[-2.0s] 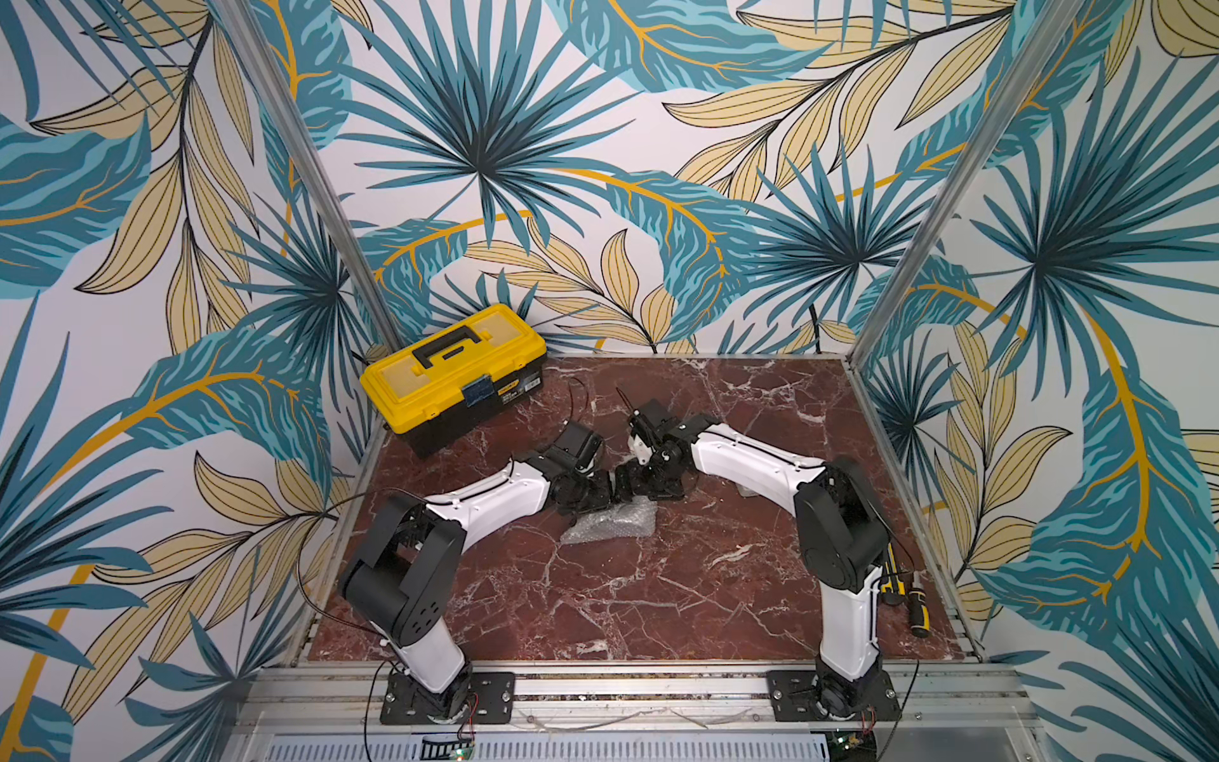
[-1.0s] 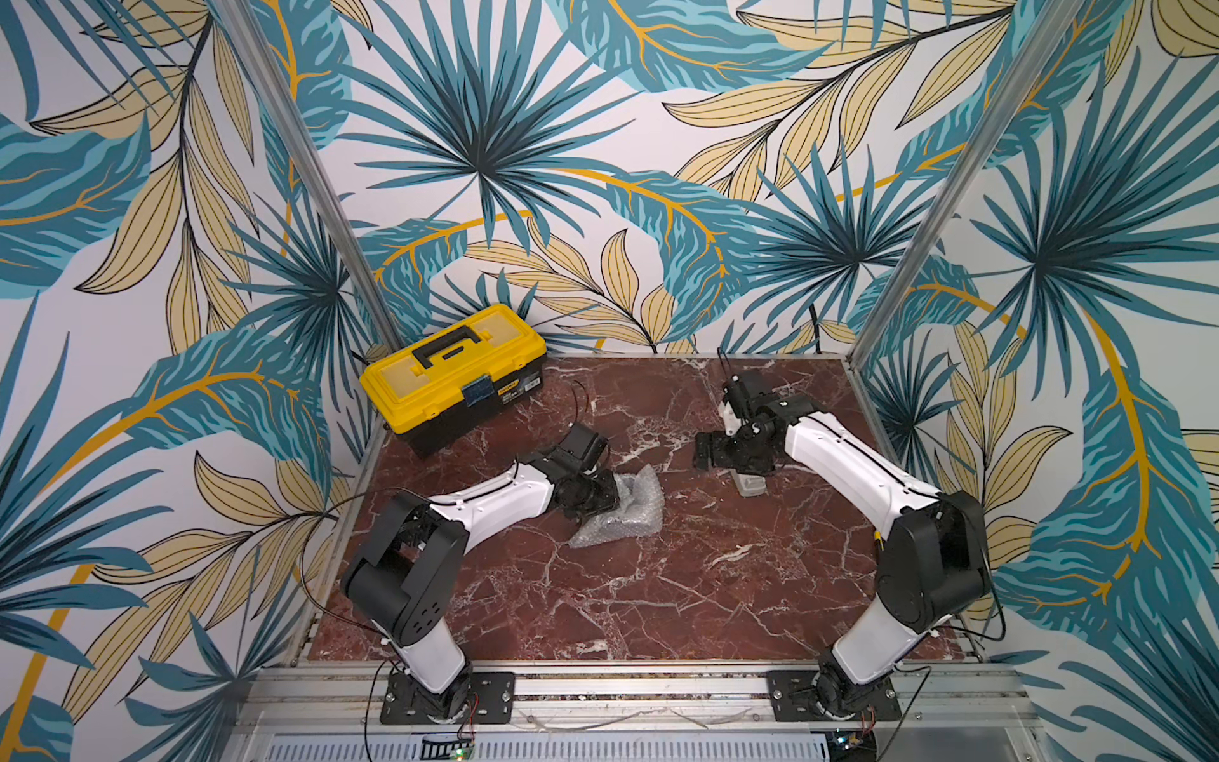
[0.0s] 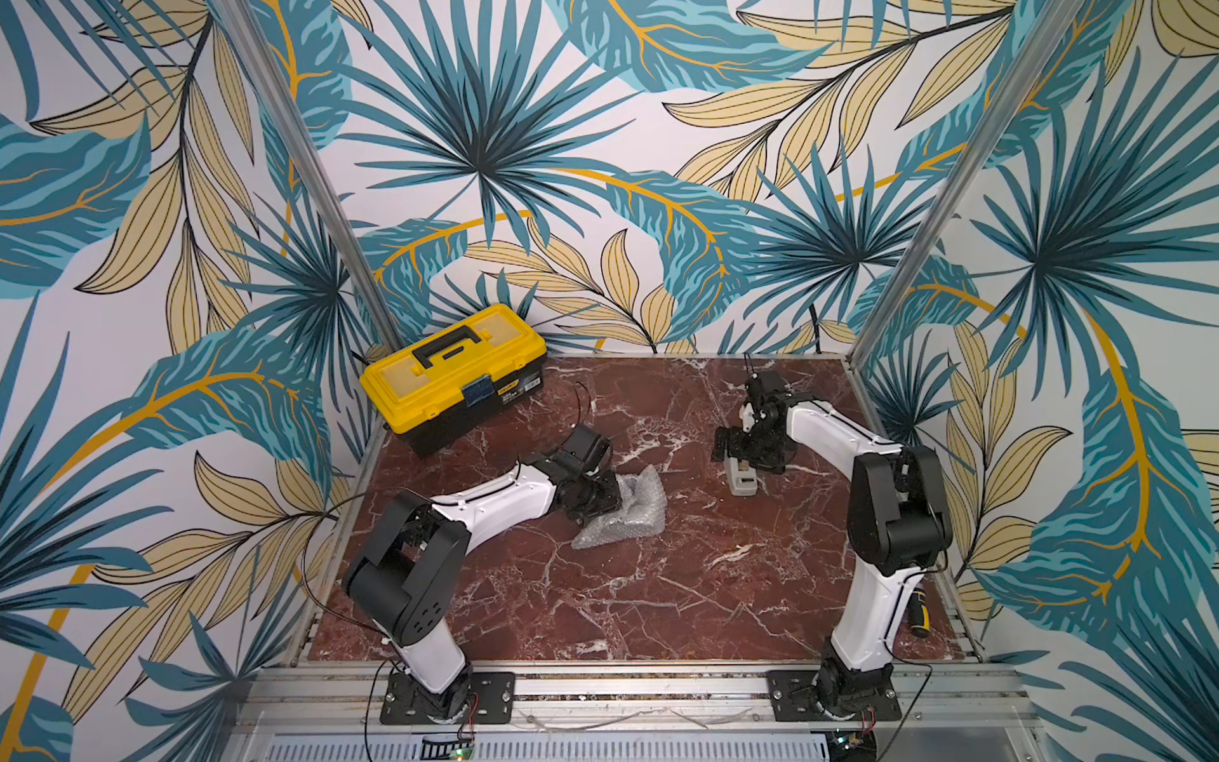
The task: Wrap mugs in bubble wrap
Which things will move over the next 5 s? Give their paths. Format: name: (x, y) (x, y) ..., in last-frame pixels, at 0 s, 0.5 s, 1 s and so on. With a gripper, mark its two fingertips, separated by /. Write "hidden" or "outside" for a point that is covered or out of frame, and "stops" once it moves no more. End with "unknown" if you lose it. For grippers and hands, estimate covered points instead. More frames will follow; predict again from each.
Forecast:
right gripper: (714, 461)/(718, 444) (726, 463)/(726, 449) (740, 464)/(736, 454) (743, 467)/(739, 456) stops

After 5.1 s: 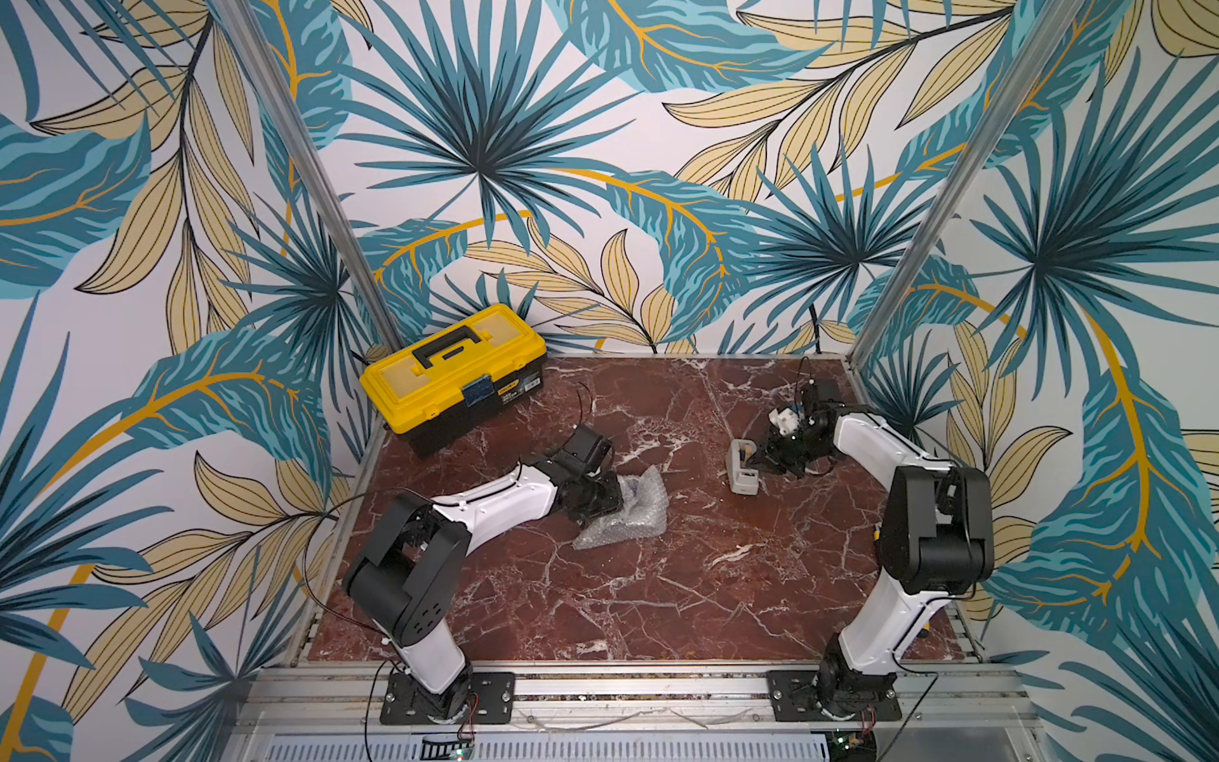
grey tape dispenser: (743, 467) (743, 467) (745, 467) (746, 468) (747, 469) (749, 471) (749, 473) (748, 479) (747, 486) (750, 496) (750, 503)
right gripper: (747, 467)/(745, 461) (747, 465)/(745, 459) (749, 465)/(747, 459) (751, 464)/(749, 458) (753, 462)/(751, 456) (754, 461)/(752, 455) (752, 463)/(750, 457) (752, 467)/(750, 462) (753, 473)/(751, 467) (754, 483)/(752, 477) (754, 495)/(753, 489)

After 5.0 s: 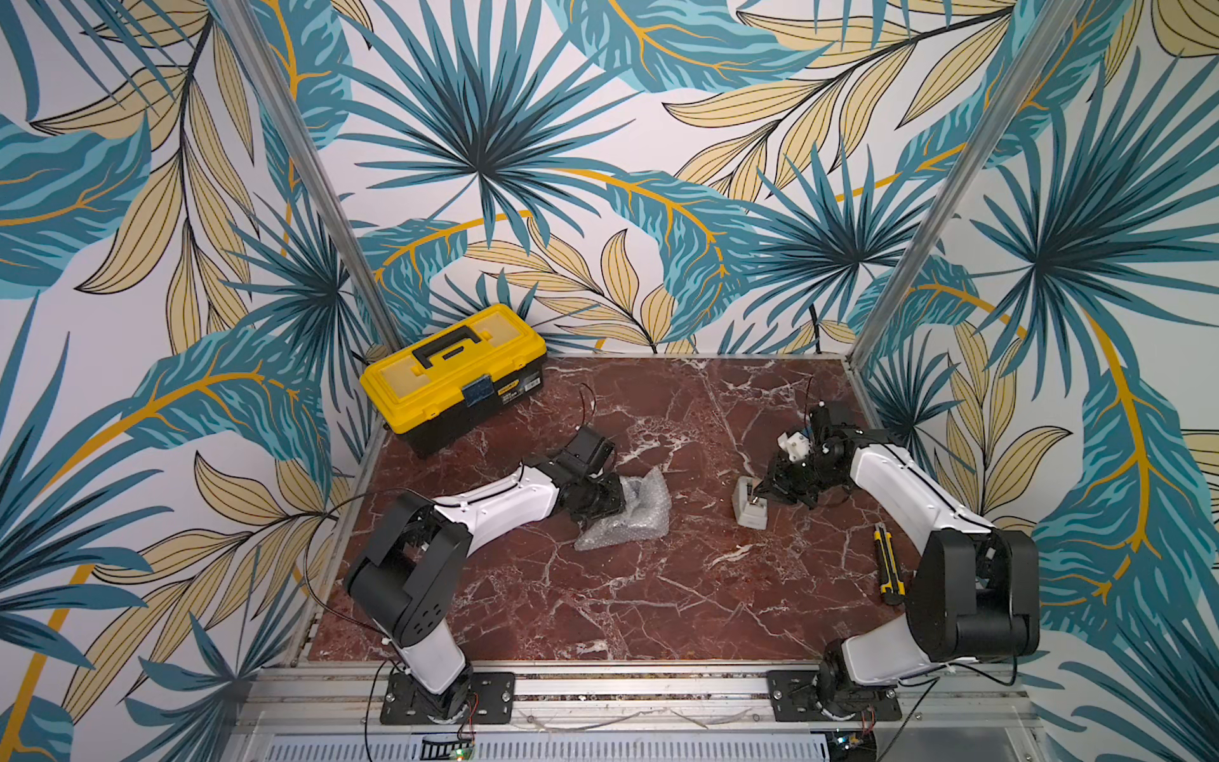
right gripper: (754, 495)/(752, 490) (756, 491)/(754, 486) (754, 476)/(752, 470) (746, 475)/(745, 469) (745, 482)/(743, 477) (747, 477)/(745, 471) (746, 472)/(744, 466) (745, 469)/(743, 463) (749, 479)/(747, 473) (757, 504)/(755, 499) (761, 524)/(759, 518)

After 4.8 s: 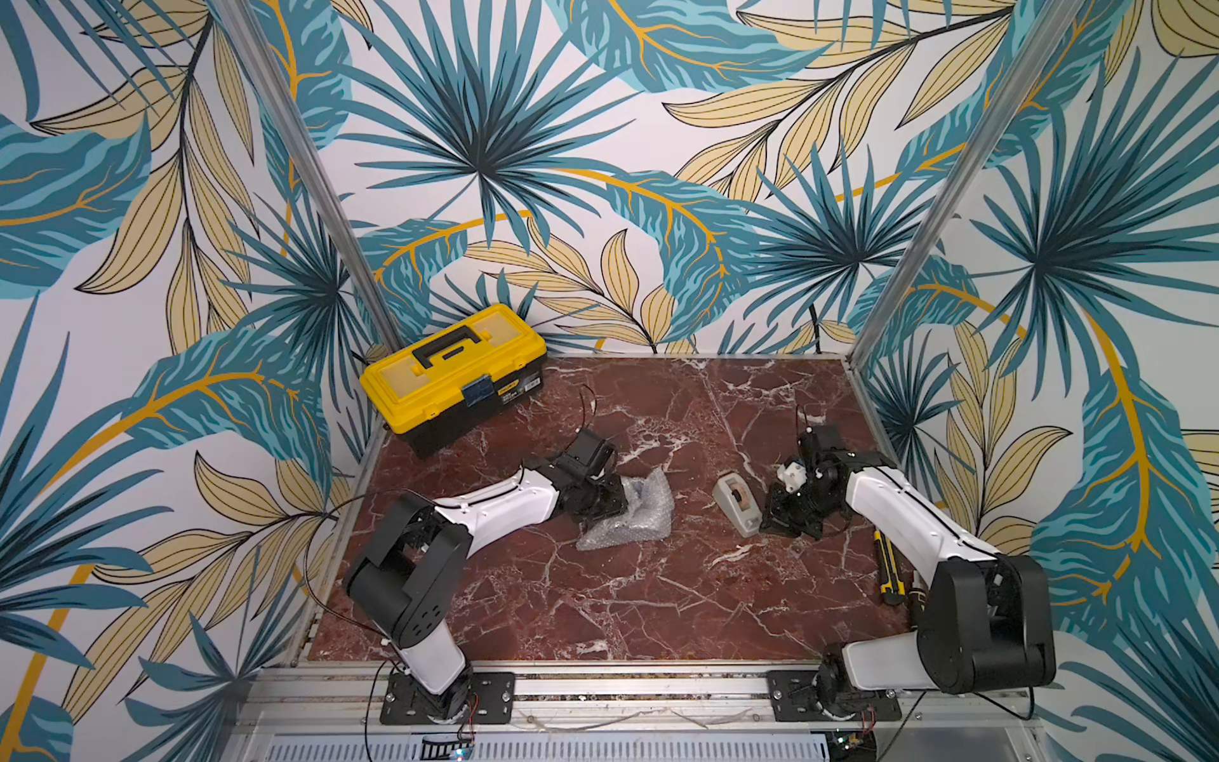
right gripper: (762, 524)/(760, 518) (759, 524)/(757, 518) (771, 512)/(769, 506) (787, 497)/(785, 491) (683, 478)/(681, 472) (645, 496)/(644, 490) (644, 507)/(642, 502) stops

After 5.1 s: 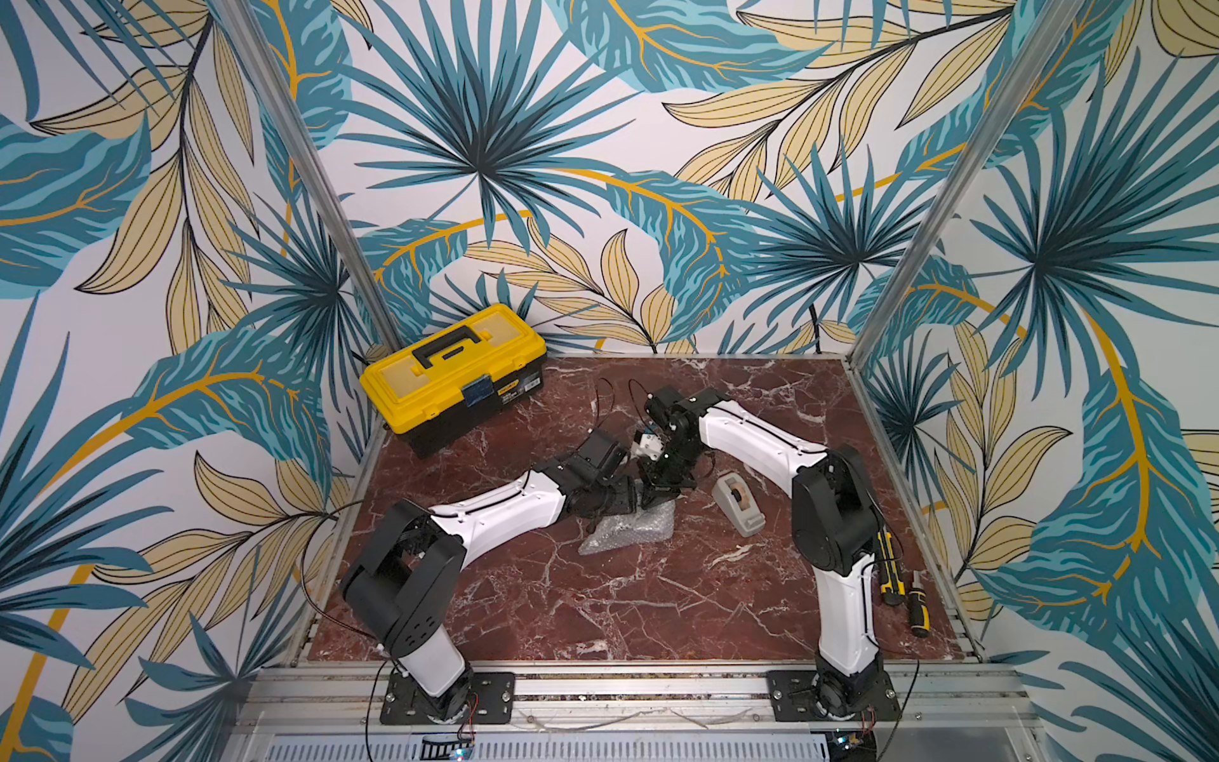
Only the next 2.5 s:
left gripper: (634, 512)/(636, 497) (632, 512)/(636, 499) (632, 512)/(636, 499) (632, 497)/(633, 479) (552, 487)/(565, 477) (495, 480)/(515, 475)
right gripper: (644, 509)/(640, 501) (640, 505)/(636, 491) (646, 498)/(644, 482) (660, 482)/(661, 463) (733, 475)/(745, 471) (765, 482)/(783, 484)

